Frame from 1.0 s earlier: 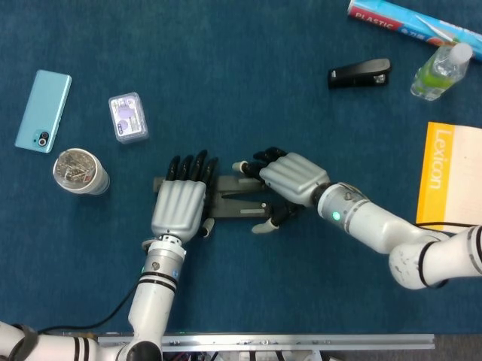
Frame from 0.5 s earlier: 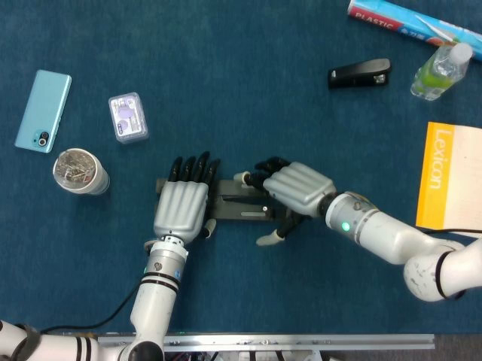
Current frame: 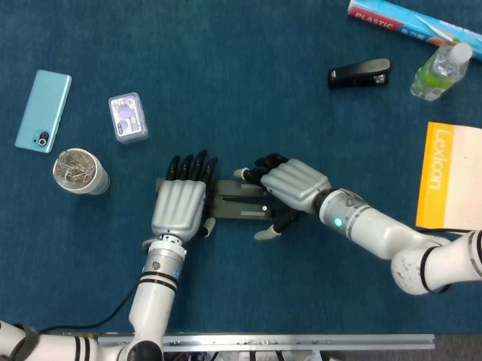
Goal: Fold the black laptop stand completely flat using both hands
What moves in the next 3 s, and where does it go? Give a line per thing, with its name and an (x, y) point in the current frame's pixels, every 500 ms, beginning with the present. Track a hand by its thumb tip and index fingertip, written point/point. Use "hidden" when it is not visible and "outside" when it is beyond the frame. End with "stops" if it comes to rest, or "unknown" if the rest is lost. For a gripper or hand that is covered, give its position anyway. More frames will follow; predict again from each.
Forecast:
black laptop stand: (227, 199) (230, 208) stops
left robot hand: (212, 219)/(216, 158) (214, 220)/(220, 159) (206, 211)/(216, 150) (184, 184)/(195, 119) (132, 153)/(133, 83) (70, 165)/(66, 95) (38, 180)/(28, 111)
right robot hand: (255, 237)/(234, 174) (261, 253)/(237, 189) (276, 216)/(258, 146) (348, 184)/(323, 106) (409, 171)/(393, 92) (454, 183)/(452, 106) (474, 193)/(477, 114)

